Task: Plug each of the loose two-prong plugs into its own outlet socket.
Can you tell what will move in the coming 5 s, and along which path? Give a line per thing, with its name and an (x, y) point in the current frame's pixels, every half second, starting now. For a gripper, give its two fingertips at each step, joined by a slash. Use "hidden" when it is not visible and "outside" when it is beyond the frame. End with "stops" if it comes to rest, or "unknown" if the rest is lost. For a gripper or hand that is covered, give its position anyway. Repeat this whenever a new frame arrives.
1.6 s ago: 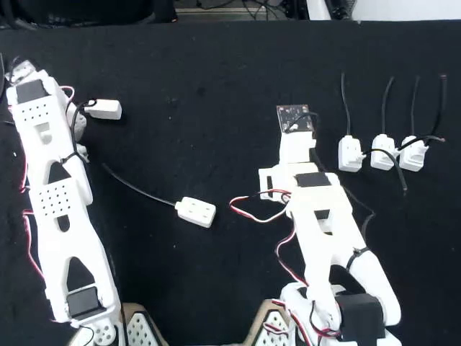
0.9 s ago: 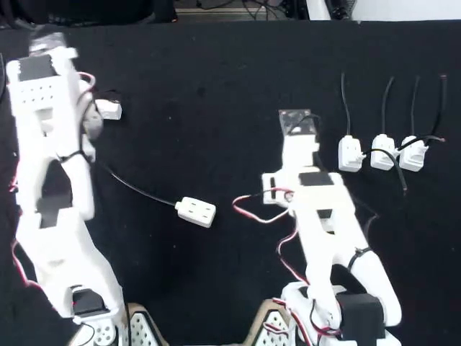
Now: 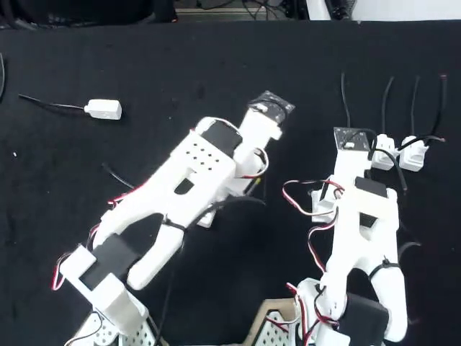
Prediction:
white two-prong plug with black cord: hidden hidden (247, 217) (247, 217) (247, 217) (247, 217) (246, 216) (243, 216) (242, 219) (241, 220) (236, 219)
left gripper: (255, 185)/(243, 187) (203, 172)/(194, 174) (167, 172)/(158, 175) (144, 197)/(135, 201) (135, 204)/(128, 207) (135, 208)/(128, 212) (124, 210)/(118, 215) (107, 209)/(103, 214) stops
right gripper: (341, 216)/(330, 215) (328, 215)/(317, 214) (306, 211)/(296, 213) (280, 215)/(270, 219) (268, 217)/(256, 226) (260, 213)/(253, 229) (252, 211)/(252, 229) (245, 215)/(252, 227) (242, 217)/(250, 225) (239, 217)/(247, 224) (235, 216)/(242, 223)

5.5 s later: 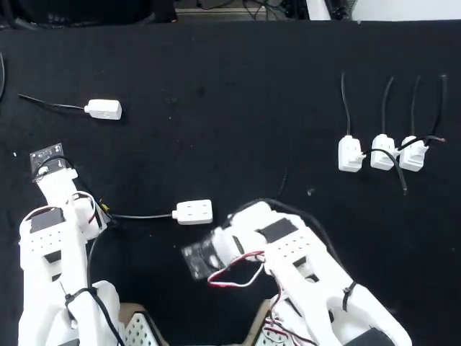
white two-prong plug with black cord: (244, 228) hidden hidden hidden (215, 198) hidden hidden (158, 209) (164, 214) (170, 218) (177, 211)
left gripper: (107, 209)/(103, 214) (107, 209)/(103, 214) (107, 209)/(103, 214) (116, 204)/(111, 210) (129, 196)/(125, 203) (138, 191)/(135, 199) (142, 189)/(143, 198) (150, 185)/(148, 197) stops
right gripper: (242, 224)/(248, 233) (254, 214)/(249, 223) (255, 221)/(248, 228) (245, 216)/(237, 223) (227, 202)/(220, 210) (200, 202)/(193, 210) (167, 211)/(161, 220) (161, 208)/(155, 218) (166, 210)/(159, 221) (171, 215)/(163, 226) (178, 208)/(170, 219)

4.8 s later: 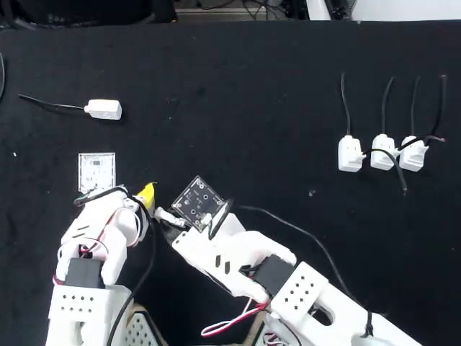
white two-prong plug with black cord: (170, 218) (187, 200) (205, 182) hidden (223, 195) (216, 193) (212, 195) (210, 197) (206, 201) (203, 206) (202, 210)
left gripper: (155, 183)/(152, 198) (148, 184)/(146, 199) (140, 185)/(140, 199) (136, 185)/(136, 200) stops
right gripper: (171, 215)/(163, 226) (189, 197)/(181, 208) (207, 179)/(199, 190) (224, 170)/(214, 177) (226, 184)/(216, 189) (220, 186)/(210, 191) (216, 188)/(206, 192) (214, 190)/(204, 195) (211, 195)/(200, 199) (207, 200)/(197, 204) (206, 204)/(196, 208)

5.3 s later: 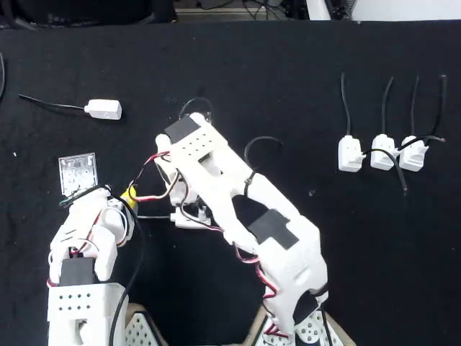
white outlet socket with black cord: (191, 217) (189, 219) (192, 219) (195, 219) (198, 222) (199, 226) (257, 178) (320, 148) (321, 148) (324, 148) (325, 148)
left gripper: (135, 185)/(135, 200) (135, 185)/(135, 200) (116, 184)/(119, 198) (97, 182)/(102, 197) (89, 182)/(95, 196) stops
right gripper: (207, 206)/(197, 210) (206, 208)/(196, 213) (207, 207)/(199, 214) (208, 206)/(201, 214) (209, 210)/(203, 220) (210, 218)/(204, 228) (268, 174)/(258, 179) (331, 146)/(319, 146) (333, 142)/(319, 141) (336, 132)/(319, 130) (343, 68)/(324, 66)

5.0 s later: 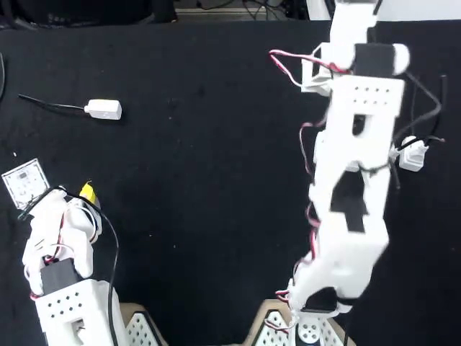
white outlet socket with black cord: (103, 109) (103, 109) (103, 109) (103, 109) (103, 109) (103, 109) (103, 109) (102, 111) (95, 122) (93, 125) (103, 141)
left gripper: (89, 182)/(95, 196) (89, 182)/(95, 196) (89, 182)/(95, 196) (86, 176)/(92, 191) (76, 148)/(82, 163) (91, 111)/(88, 117) (105, 83)/(94, 83) (111, 94)/(99, 103) (103, 117)/(89, 129) (94, 119)/(83, 133) (106, 136)/(93, 149)
right gripper: (343, 68)/(324, 66) (326, 83)/(306, 83) (286, 128)/(269, 134) (256, 187)/(242, 194) (254, 204)/(241, 210) stops

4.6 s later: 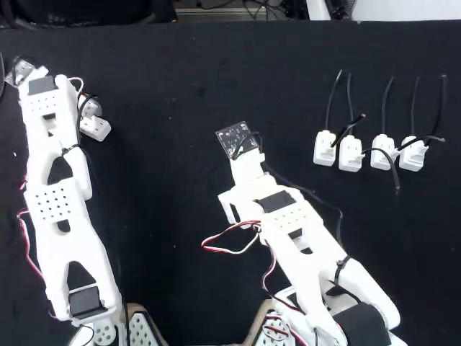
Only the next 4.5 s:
white outlet socket with black cord: (92, 125) (106, 144) (120, 163) (134, 182) (147, 194) (151, 195) (154, 198) (173, 217) (177, 221) (192, 211)
left gripper: (92, 120)/(81, 134) (109, 141)/(95, 153) (127, 161)/(109, 172) (144, 182)/(123, 191) (155, 188)/(128, 195) (140, 170)/(106, 181) (127, 168)/(95, 182) (161, 193)/(126, 203) (162, 224)/(128, 222) (185, 226)/(162, 225)
right gripper: (254, 204)/(241, 210) (254, 204)/(241, 210) (254, 204)/(241, 210) (254, 204)/(241, 210) (261, 201)/(249, 207) (261, 201)/(249, 207) (261, 201)/(249, 207) (261, 201)/(249, 207) (264, 200)/(251, 206) (280, 198)/(267, 201)

